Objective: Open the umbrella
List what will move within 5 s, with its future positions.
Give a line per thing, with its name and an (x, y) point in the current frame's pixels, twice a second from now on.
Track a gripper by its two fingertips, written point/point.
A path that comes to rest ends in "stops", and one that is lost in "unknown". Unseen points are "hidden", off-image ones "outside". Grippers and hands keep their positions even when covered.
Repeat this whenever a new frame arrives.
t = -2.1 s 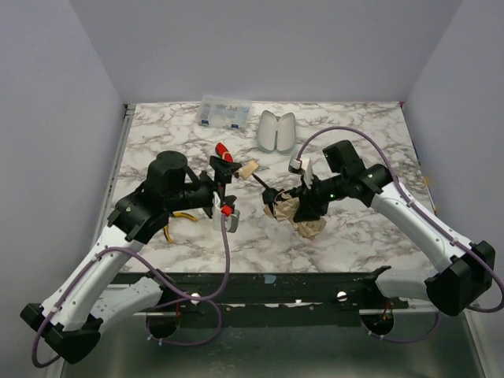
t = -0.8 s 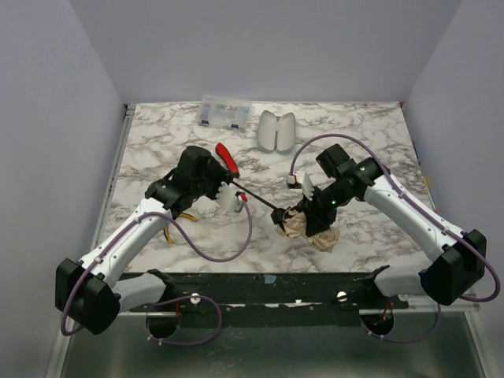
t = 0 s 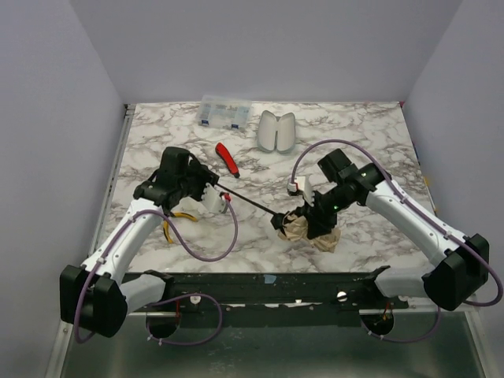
beige and black folding umbrella: (296, 223) (287, 211) (264, 176) (260, 171) (257, 169) (255, 166) (252, 165) (252, 164) (254, 163) stops
robot's left gripper: (206, 167)/(202, 178) (245, 159)/(240, 189) (240, 174)/(250, 206) (254, 171)/(262, 190) (263, 172)/(266, 178) (253, 170)/(254, 171) (252, 168)/(253, 169) (252, 168)/(253, 168) (255, 165)/(256, 166) stops
robot's right gripper: (309, 236)/(310, 229) (300, 233)/(301, 227) (275, 200)/(277, 196) (270, 194)/(270, 190) (271, 197)/(270, 192) (284, 195)/(292, 177) (279, 187)/(284, 177) (276, 184)/(278, 177) (273, 180)/(274, 178) stops

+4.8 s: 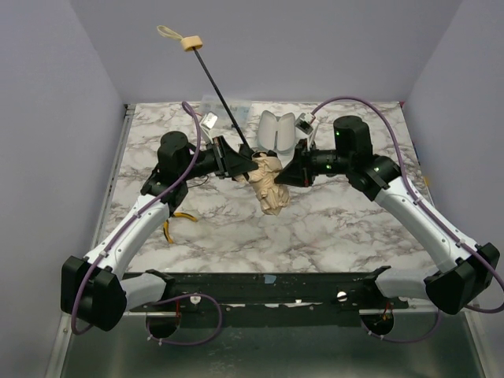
beige and black folding umbrella: (255, 161) (253, 158) (251, 154) (248, 152) (247, 150) (249, 155) (249, 153) stops
robot's left gripper: (256, 164)/(257, 164) (255, 164)/(256, 163) (253, 156)/(255, 155) (248, 154)/(250, 154) (248, 154)/(250, 153) (249, 158)/(252, 158) (248, 156)/(251, 156) (251, 158)/(254, 158) (252, 160)/(255, 159) (252, 159)/(255, 158) (254, 152)/(256, 151)
robot's right gripper: (274, 180)/(275, 178) (272, 179)/(272, 179) (258, 191)/(259, 190) (261, 181)/(265, 174) (269, 177)/(278, 171) (264, 169)/(270, 165) (266, 177)/(272, 174) (262, 172)/(267, 168) (263, 176)/(269, 172) (266, 173)/(266, 173) (248, 183)/(248, 182)

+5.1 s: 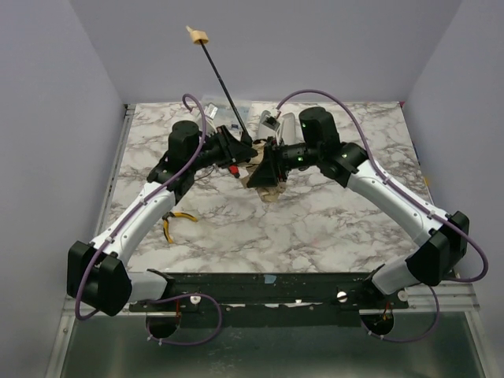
beige and black folding umbrella: (253, 152) (257, 158) (270, 174) (276, 180) (298, 152) (297, 153) (299, 141) (295, 154) (289, 162) (280, 184) (274, 187)
robot's left gripper: (254, 152)/(256, 151) (256, 155)/(259, 156) (272, 172)/(273, 175) (272, 176)/(274, 182) (227, 145)/(244, 165) (218, 143)/(236, 167) (263, 156)/(265, 194) (293, 140)/(295, 153) (296, 157)/(297, 161) (282, 181)/(280, 200) (287, 146)/(291, 165)
robot's right gripper: (247, 184)/(250, 179) (262, 147)/(273, 136) (261, 142)/(266, 136) (264, 147)/(264, 147) (306, 120)/(308, 119) (308, 109)/(310, 108) (318, 100)/(319, 100) (309, 114)/(311, 113) (307, 115)/(308, 114) (304, 113)/(306, 113) (295, 128)/(297, 128)

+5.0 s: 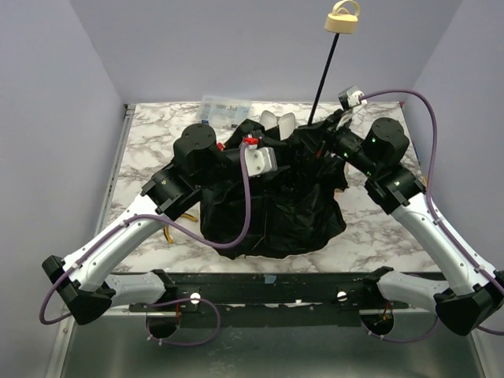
beige and black folding umbrella: (274, 187) (276, 211) (276, 216) (275, 220) (269, 225) (257, 225) (256, 228) (253, 224) stops
robot's left gripper: (287, 147)/(291, 166) (285, 106)/(294, 125) (296, 113)/(305, 128) (305, 120)/(308, 125) (306, 131)/(307, 132) (300, 138)/(300, 139) (297, 142)/(297, 144) (292, 145)/(292, 146) (291, 153)/(291, 155) stops
robot's right gripper: (296, 128)/(297, 127) (287, 144)/(288, 143) (283, 148)/(284, 146) (279, 152)/(280, 150) (281, 162)/(293, 146) (296, 188)/(306, 170) (295, 211)/(299, 190) (307, 227)/(311, 204) (287, 169)/(291, 161) (275, 184)/(282, 175) (278, 167)/(292, 148)

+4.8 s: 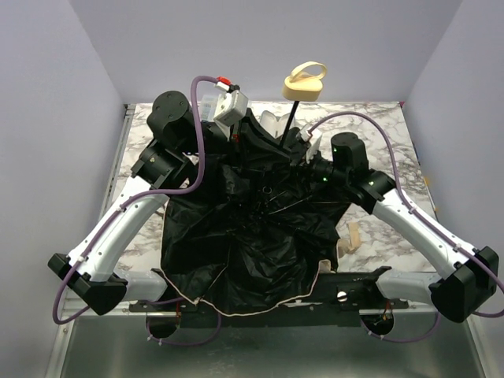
beige and black folding umbrella: (254, 222) (256, 219) (257, 217) (260, 199) (263, 190) (265, 185) (264, 180) (261, 175) (260, 172) (259, 167) (259, 161)
robot's left gripper: (290, 153)/(290, 155) (291, 147)/(291, 148) (295, 138)/(295, 139) (260, 114)/(268, 134) (274, 130)/(281, 146) (286, 131)/(290, 138) (279, 141)/(284, 148) (273, 134)/(279, 144) (267, 127)/(277, 141) (265, 125)/(275, 141) (270, 128)/(275, 138)
robot's right gripper: (279, 182)/(291, 169) (282, 170)/(290, 145) (269, 160)/(272, 147) (272, 139)/(273, 138) (277, 129)/(278, 128) (282, 124)/(283, 123) (280, 125)/(281, 125) (279, 121)/(280, 120) (278, 118)/(279, 117) (277, 118)/(278, 117) (277, 113)/(278, 113)

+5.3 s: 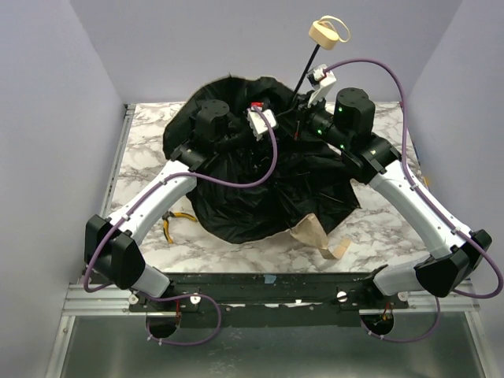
beige and black folding umbrella: (260, 160) (243, 166) (238, 160) (232, 159) (228, 163) (212, 156) (191, 122) (173, 108) (156, 95) (162, 92) (167, 93)
robot's left gripper: (269, 127)/(275, 141) (266, 131)/(269, 141) (262, 130)/(267, 140) (261, 132)/(264, 139) (273, 132)/(276, 142) (268, 138)/(268, 140) (246, 100)/(247, 102) (227, 96)/(227, 99) (218, 88)/(218, 90) (223, 84)/(222, 86) (223, 78)/(222, 79)
robot's right gripper: (277, 114)/(279, 114) (279, 111)/(280, 110) (278, 110)/(280, 110) (275, 111)/(276, 110) (279, 113)/(280, 112) (276, 123)/(284, 114) (296, 157)/(318, 143) (318, 121)/(339, 115) (304, 158)/(312, 149) (277, 187)/(280, 174) (272, 205)/(274, 197)

